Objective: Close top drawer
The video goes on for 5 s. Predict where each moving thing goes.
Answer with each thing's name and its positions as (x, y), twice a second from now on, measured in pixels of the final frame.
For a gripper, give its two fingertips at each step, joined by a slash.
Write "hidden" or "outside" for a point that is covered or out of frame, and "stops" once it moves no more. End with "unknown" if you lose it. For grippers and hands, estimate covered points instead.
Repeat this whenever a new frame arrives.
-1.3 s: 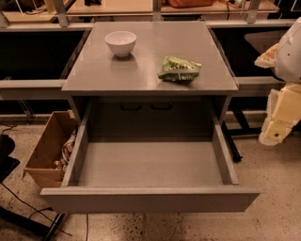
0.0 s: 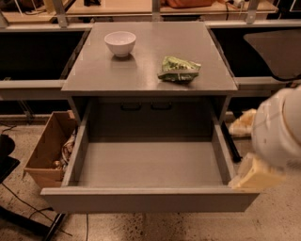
gray top drawer: (150, 155) (150, 155) (150, 155) (150, 155) (150, 155) (150, 149) (150, 142) (150, 142) (149, 139) (149, 135) (150, 131)
robot gripper: (230, 131)/(230, 185) (214, 184)/(214, 206) (204, 227)/(203, 237) outside (196, 215)/(193, 225) (191, 203)/(188, 211) (186, 191)/(183, 198) (185, 189)/(183, 195) (185, 182)/(183, 188) (182, 174)/(180, 180) (180, 167)/(178, 173)

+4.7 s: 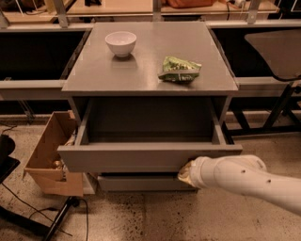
gray top drawer: (150, 133) (150, 130) (150, 128) (150, 126) (150, 124) (150, 121) (150, 120) (150, 120) (150, 120) (149, 118) (149, 116)
robot gripper: (181, 171)/(178, 177) (180, 165)/(178, 170) (180, 160)/(178, 165) (181, 156)/(178, 161) (182, 153)/(179, 159) (183, 146)/(181, 151) (183, 143)/(181, 148) (183, 144)/(181, 148) (183, 144)/(181, 149) (186, 136)/(179, 162) (188, 132)/(180, 171)

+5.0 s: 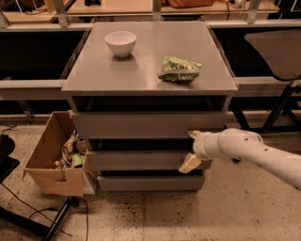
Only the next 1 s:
robot gripper: (188, 132)/(180, 171) (186, 135)/(179, 160) (181, 143)/(179, 150)

